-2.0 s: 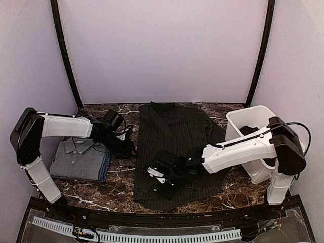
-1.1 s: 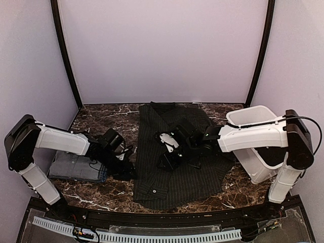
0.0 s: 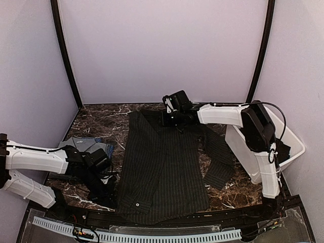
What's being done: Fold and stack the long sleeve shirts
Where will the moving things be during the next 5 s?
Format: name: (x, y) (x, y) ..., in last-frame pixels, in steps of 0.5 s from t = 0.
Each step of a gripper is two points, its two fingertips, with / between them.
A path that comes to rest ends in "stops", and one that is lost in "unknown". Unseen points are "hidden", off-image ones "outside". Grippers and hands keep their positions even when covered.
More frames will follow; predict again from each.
dark pinstriped long sleeve shirt: (170, 166) (170, 166) (170, 166) (170, 166) (178, 168) (179, 169) (179, 169) (181, 163) (181, 162) (181, 163) (180, 166)
robot's left gripper: (114, 207)/(117, 207) (114, 179)/(122, 178) (134, 161)/(141, 160) (143, 164)/(149, 162) (144, 163)/(149, 162) (145, 164)/(150, 163) (145, 165)/(150, 164) (145, 165)/(150, 164) (139, 165)/(145, 164) (128, 172)/(133, 172) (120, 184)/(125, 183)
robot's right gripper: (158, 122)/(164, 122) (165, 107)/(174, 109) (159, 112)/(170, 113) (165, 117)/(175, 121) (183, 122)/(195, 128) (173, 112)/(174, 112) (165, 121)/(165, 121) (173, 113)/(174, 114) (171, 111)/(175, 114) (173, 112)/(177, 115) (175, 114)/(179, 116)

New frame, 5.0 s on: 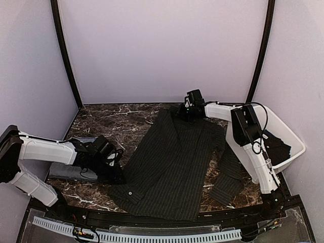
robot's right gripper: (175, 114)/(179, 116) (179, 111)/(182, 113) (176, 108)/(180, 112) (173, 101)/(178, 105) (169, 121)/(176, 123) (168, 123)/(172, 125) (170, 123)/(170, 123) (168, 125)/(172, 126) (168, 127)/(170, 128) (170, 123)/(170, 123) (175, 125)/(176, 125)

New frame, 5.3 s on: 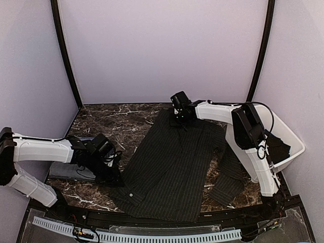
robot's left gripper: (120, 186)/(124, 186) (122, 187)/(123, 187) (119, 182)/(119, 182) (114, 189)/(114, 189) (115, 179)/(120, 178) (129, 142)/(135, 141) (147, 123)/(154, 123) (150, 121)/(158, 121) (150, 120)/(151, 120) (146, 123)/(150, 122) (150, 125)/(153, 124)
robot's right gripper: (170, 124)/(178, 123) (169, 121)/(178, 121) (163, 122)/(171, 122) (161, 129)/(169, 129) (163, 128)/(171, 128) (166, 120)/(170, 121) (170, 139)/(173, 139) (169, 141)/(174, 141) (170, 136)/(176, 135) (173, 132)/(181, 132) (175, 132)/(183, 132)

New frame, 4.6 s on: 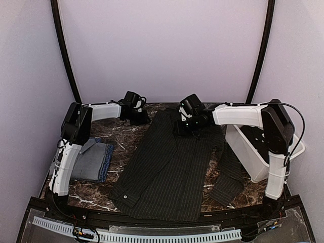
dark pinstriped long sleeve shirt: (179, 168) (179, 168) (174, 167) (166, 162) (161, 159) (161, 159) (161, 159) (159, 159) (156, 158) stops
robot's left gripper: (147, 123)/(151, 122) (150, 126)/(153, 125) (146, 129)/(147, 129) (130, 125)/(130, 125) (124, 124)/(131, 123) (129, 111)/(137, 108) (135, 111)/(143, 108) (136, 107)/(143, 104) (128, 108)/(136, 104) (125, 112)/(133, 109) (137, 135)/(145, 135)
robot's right gripper: (173, 133)/(181, 132) (175, 130)/(184, 130) (178, 121)/(187, 121) (193, 134)/(203, 134) (205, 161)/(216, 161) (218, 181)/(231, 183) (219, 182)/(225, 184) (204, 152)/(204, 152) (173, 164)/(173, 164) (156, 151)/(161, 147) (171, 138)/(183, 135)

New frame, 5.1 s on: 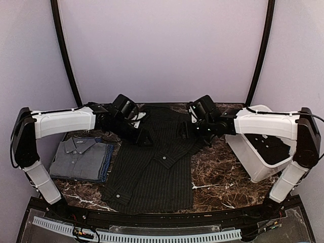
dark pinstriped long sleeve shirt: (156, 158) (156, 158) (156, 158) (156, 158) (156, 158) (155, 158) (153, 157) (152, 157) (152, 156) (162, 155) (166, 155)
robot's left gripper: (144, 143)/(152, 144) (161, 163)/(169, 168) (164, 164)/(172, 168) (165, 164)/(171, 168) (170, 159)/(170, 159) (155, 125)/(155, 125) (122, 107)/(122, 107) (109, 109)/(109, 109) (109, 105)/(109, 105) (116, 102)/(116, 102) (118, 98)/(118, 98)
robot's right gripper: (179, 133)/(192, 132) (188, 126)/(202, 127) (190, 126)/(204, 127) (191, 127)/(205, 128) (192, 129)/(206, 131) (194, 136)/(207, 139) (190, 145)/(203, 146) (185, 152)/(196, 154) (185, 154)/(188, 155) (201, 146)/(203, 146) (200, 156)/(208, 156)

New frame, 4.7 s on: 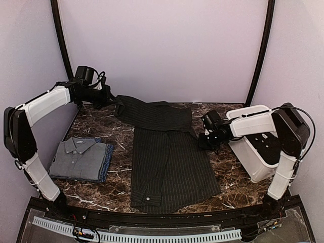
dark pinstriped long sleeve shirt: (166, 155) (166, 155) (166, 154) (164, 153) (157, 148) (155, 148) stops
robot's left gripper: (117, 101)/(117, 101) (118, 98)/(118, 97) (118, 97)/(119, 97) (119, 92)/(119, 91) (109, 73)/(109, 73) (100, 77)/(100, 77) (101, 66)/(101, 66) (103, 64)/(103, 64) (104, 70)/(104, 70) stops
robot's right gripper: (198, 146)/(204, 147) (203, 166)/(212, 166) (217, 187)/(223, 188) (217, 188)/(217, 188) (193, 187)/(193, 187) (178, 194)/(178, 194) (169, 190)/(169, 190) (164, 193)/(164, 193) (160, 190)/(167, 188) (181, 185)/(185, 184) (190, 196)/(195, 195)

